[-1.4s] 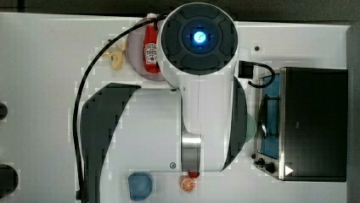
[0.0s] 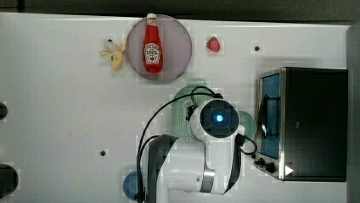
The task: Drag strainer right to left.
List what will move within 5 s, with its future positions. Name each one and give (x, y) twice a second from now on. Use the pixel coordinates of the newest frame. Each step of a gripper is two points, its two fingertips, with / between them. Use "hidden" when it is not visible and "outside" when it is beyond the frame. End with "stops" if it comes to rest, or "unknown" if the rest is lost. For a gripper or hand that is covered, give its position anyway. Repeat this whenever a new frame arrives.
green oval strainer: (195, 118) (195, 118) (195, 118) (189, 116) (173, 114) (153, 116) (139, 114) (124, 111) (100, 109) (80, 109) (73, 112)
gripper: (204, 145)/(193, 119) (195, 133)/(190, 108) (184, 139)/(180, 117) (173, 135)/(170, 113) (158, 136)/(156, 113) (134, 136)/(132, 114) (124, 134)/(123, 112) (109, 125)/(108, 102) (86, 128)/(87, 106) (59, 131)/(59, 108) (59, 138)/(59, 115)

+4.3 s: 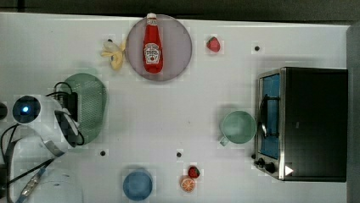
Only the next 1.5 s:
green oval strainer: (82, 108) (75, 111) (69, 113) hidden
gripper: (68, 128)/(68, 106) (54, 135)/(54, 113) (67, 141)/(64, 117) (96, 112)/(80, 77)

